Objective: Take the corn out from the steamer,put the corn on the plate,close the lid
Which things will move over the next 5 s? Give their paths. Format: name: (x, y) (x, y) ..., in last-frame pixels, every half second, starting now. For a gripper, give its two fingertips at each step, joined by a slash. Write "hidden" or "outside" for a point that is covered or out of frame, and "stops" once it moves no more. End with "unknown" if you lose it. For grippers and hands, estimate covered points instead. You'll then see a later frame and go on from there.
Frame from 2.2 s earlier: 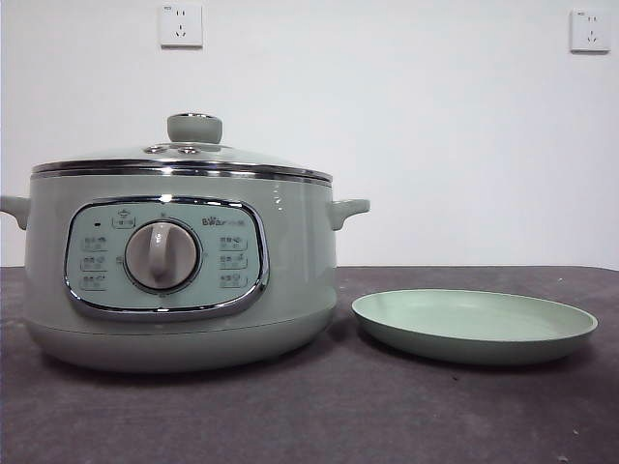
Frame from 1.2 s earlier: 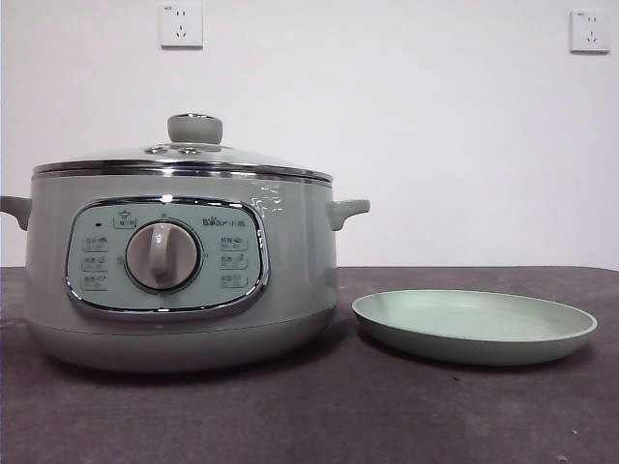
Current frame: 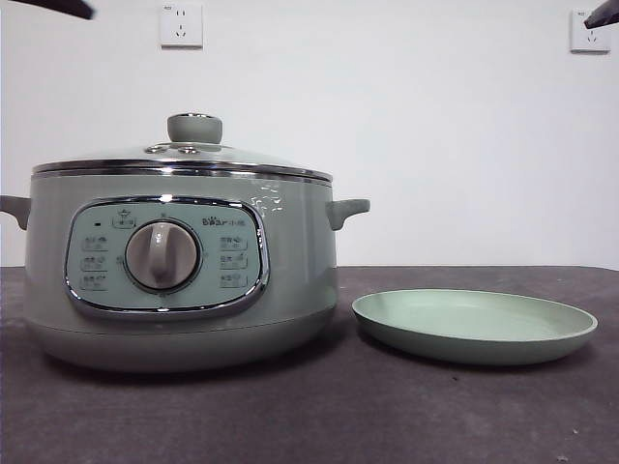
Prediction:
glass steamer lid with knob: (183, 156) (183, 156) (183, 156) (183, 155) (175, 121) (140, 1) hidden hidden hidden hidden hidden
left gripper: (94, 15)/(145, 0) (165, 77)/(226, 47) (175, 141)/(236, 129) (178, 141)/(224, 139) (180, 138)/(224, 136) outside outside outside outside outside outside
right gripper: (584, 22)/(587, 27) (580, 21)/(582, 27) (581, 22)/(584, 28) (583, 24)/(586, 30) (562, 24)/(565, 29) (480, 27)/(484, 32) (299, 40)/(356, 76) (171, 173)/(253, 186) (170, 248)/(239, 251) (193, 196)/(235, 185) outside

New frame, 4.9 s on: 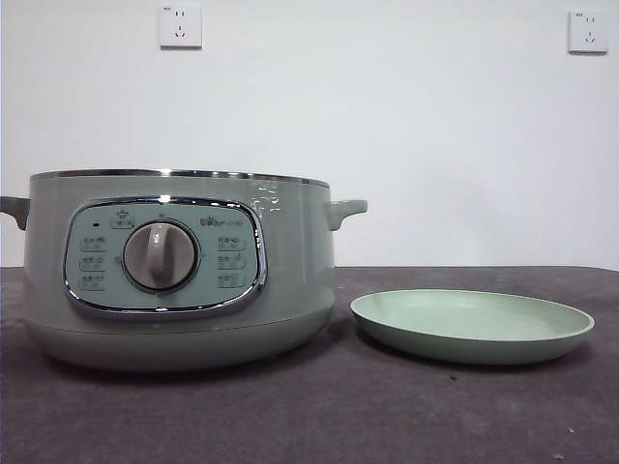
glass steamer lid with knob: hidden hidden hidden hidden hidden (156, 57) (169, 108) (171, 140) (178, 151) (180, 155) (180, 156)
yellow corn cob: hidden (499, 165) (471, 295) (481, 311) (479, 311) stops
left gripper: outside outside outside outside outside outside (161, 81)/(207, 79) (165, 119)/(211, 116) (172, 136)/(218, 134) (175, 142)/(220, 139) (167, 101)/(231, 88)
right gripper: outside (465, 184)/(510, 173) (439, 306)/(479, 293) (430, 326)/(497, 314) (432, 247)/(514, 247) (449, 120)/(532, 130) (469, 67)/(554, 81) (474, 66)/(560, 79) stops

